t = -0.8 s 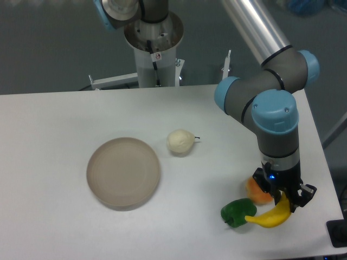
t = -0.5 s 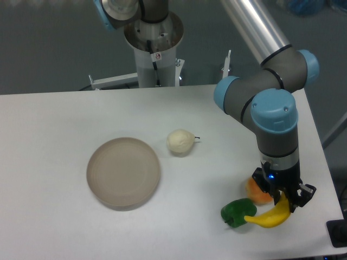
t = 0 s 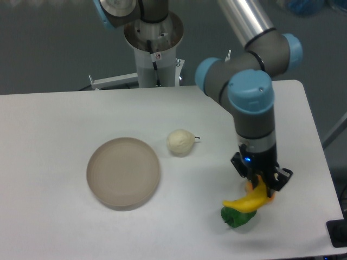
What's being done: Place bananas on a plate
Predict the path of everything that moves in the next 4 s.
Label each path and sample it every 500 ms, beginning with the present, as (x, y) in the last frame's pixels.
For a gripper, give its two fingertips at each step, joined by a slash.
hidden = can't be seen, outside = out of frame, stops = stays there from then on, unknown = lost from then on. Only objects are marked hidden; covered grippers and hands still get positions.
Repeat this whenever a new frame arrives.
yellow banana: (259, 191) (201, 177) (164, 172) (142, 174) (127, 175) stops
gripper: (273, 196)/(264, 192) (223, 172)/(214, 169) (158, 173)/(150, 172) (141, 176)/(133, 174) (135, 175)/(127, 173) (134, 175)/(126, 173) (146, 175)/(118, 169) (177, 179)/(147, 174) (237, 174)/(208, 164)

